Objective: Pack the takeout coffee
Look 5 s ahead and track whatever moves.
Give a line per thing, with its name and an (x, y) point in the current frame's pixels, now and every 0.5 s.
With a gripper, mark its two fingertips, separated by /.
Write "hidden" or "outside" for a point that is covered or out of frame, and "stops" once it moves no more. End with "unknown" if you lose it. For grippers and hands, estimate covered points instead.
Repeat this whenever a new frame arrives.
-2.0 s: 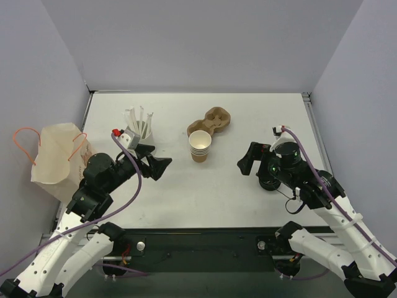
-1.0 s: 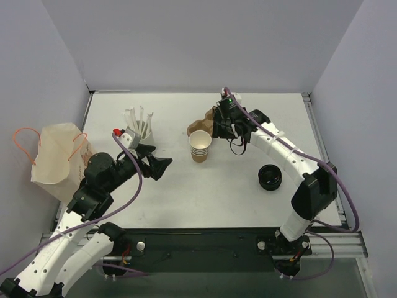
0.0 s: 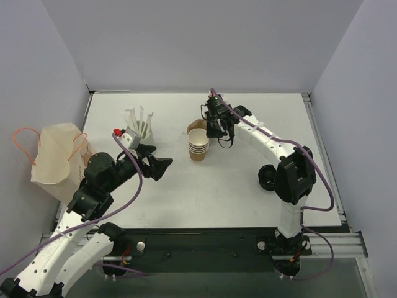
brown paper cup: (198, 142) (198, 140) (198, 136) (203, 130) (202, 157) (201, 184) (201, 192) stops
robot's right gripper: (208, 136)/(208, 136) (207, 134)/(208, 134) (207, 134)/(207, 134) (214, 121)/(214, 121) (213, 167)/(214, 167) (211, 186)/(211, 186) (217, 182)/(223, 181) (274, 168)/(282, 171) (276, 172)/(285, 174) (276, 175)/(282, 177) (277, 176)/(280, 176)

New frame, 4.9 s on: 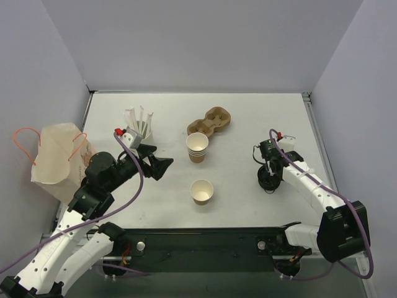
black plastic lid: (270, 174) (270, 174) (270, 174) (270, 174) (270, 172) (270, 171) (270, 173) (270, 173) (269, 171) (269, 165) (271, 162)
black plastic lid: (270, 176) (270, 176) (270, 176) (270, 175) (270, 174) (270, 173) (270, 175) (270, 175) (269, 172) (269, 167) (271, 164)
robot's left gripper: (156, 148)/(172, 158) (156, 148)/(172, 158) (156, 148)/(172, 159) (156, 148)/(172, 159) (156, 148)/(172, 159) (156, 148)/(172, 159) (156, 148)/(172, 159) (156, 148)/(172, 159) (156, 148)/(173, 159) (156, 148)/(173, 159) (190, 152)/(203, 158)
robot's right gripper: (277, 176)/(280, 176) (278, 174)/(281, 175) (277, 175)/(282, 176) (278, 173)/(281, 173) (280, 170)/(281, 170) (279, 171)/(281, 171) (279, 171)/(280, 172) (277, 168)/(281, 169) (278, 169)/(280, 169) (279, 165)/(280, 165) (281, 164)/(283, 164)

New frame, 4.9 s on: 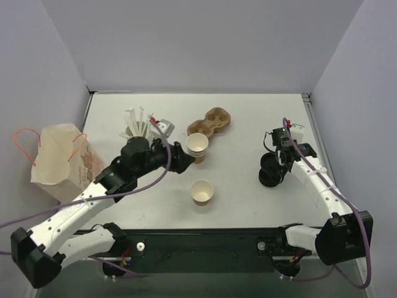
black plastic lid: (271, 163) (271, 160) (271, 161) (272, 163) (273, 164) (273, 164) (261, 157) (249, 144) (244, 144) stops
black plastic lid: (271, 165) (271, 161) (271, 163) (272, 165) (270, 166) (249, 164) (246, 162) stops
robot's left gripper: (182, 150)/(195, 157) (229, 160)/(239, 161) (251, 166)/(259, 165) (254, 165)/(262, 163) (255, 167)/(263, 166) (254, 168)/(262, 168) (240, 157)/(251, 159) (231, 158)/(239, 168) (236, 153)/(243, 164) (239, 149)/(244, 160) (243, 151)/(245, 156)
robot's right gripper: (281, 164)/(282, 165) (282, 164)/(283, 165) (282, 167)/(283, 168) (282, 168)/(283, 169) (282, 169)/(283, 170) (283, 169)/(283, 170) (273, 166)/(273, 167) (254, 151)/(255, 151) (249, 152)/(249, 152) (247, 153)/(248, 153) (246, 154)/(247, 155)

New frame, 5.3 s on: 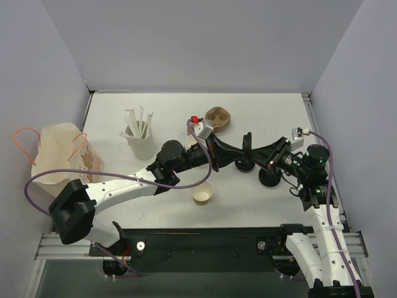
black plastic lid: (247, 144) (214, 151) hidden hidden (202, 189) stops
robot's left gripper: (244, 152)/(244, 152) (213, 156)/(213, 156) (195, 188)/(195, 188) (203, 192)/(203, 192) (205, 193)/(205, 193) (206, 192)/(208, 193) (207, 191)/(209, 193) (205, 190)/(208, 193) (203, 190)/(208, 194) (188, 172)/(196, 175) (185, 175)/(194, 177)
robot's right gripper: (246, 154)/(247, 155) (247, 158)/(255, 166) (250, 172)/(265, 179) (253, 177)/(268, 183) (255, 178)/(271, 184) (256, 178)/(273, 184) (257, 178)/(274, 183) (258, 178)/(275, 184) (258, 178)/(275, 183) (234, 176)/(249, 181) (211, 182)/(227, 184)

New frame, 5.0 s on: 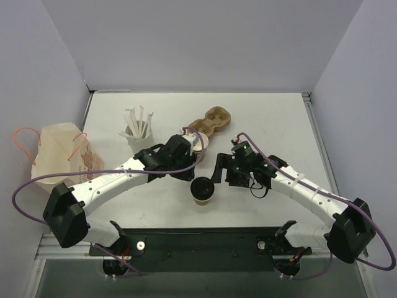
black plastic lid: (202, 188) (212, 194) stops
robot's left gripper: (185, 174)/(194, 177) (185, 182)/(194, 185) (185, 182)/(193, 184) (192, 183)/(200, 186) (198, 188)/(205, 191) (199, 186)/(207, 190) (199, 186)/(207, 190) (198, 185)/(208, 191) (199, 185)/(209, 191) (201, 186)/(209, 190) (200, 184)/(207, 188)
robot's right gripper: (212, 182)/(228, 184) (208, 185)/(221, 186) stops

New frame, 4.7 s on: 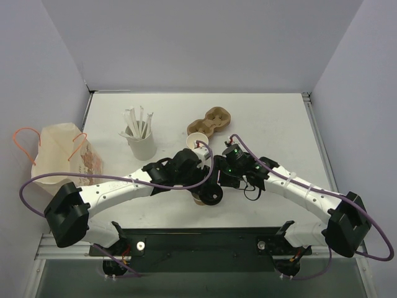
black plastic lid: (211, 194) (208, 193) (206, 192) (205, 191) (204, 191) (206, 193) (232, 217) (240, 226) stops
robot's left gripper: (201, 185)/(209, 189) (200, 184)/(207, 188) (197, 183)/(204, 187) (196, 183)/(203, 186) (191, 181)/(200, 185) (187, 178)/(196, 182) (182, 176)/(192, 180) (173, 176)/(183, 179) (167, 178)/(179, 183) (165, 180)/(177, 184) (164, 180)/(176, 185)
robot's right gripper: (208, 184)/(219, 185) (210, 182)/(222, 183) (211, 184)/(220, 185) (214, 189)/(218, 189) (214, 189)/(218, 189) (212, 188)/(215, 188) (209, 187)/(213, 187) (230, 204)/(235, 205) (231, 223)/(239, 224) (227, 223)/(233, 223) (226, 231)/(234, 230)

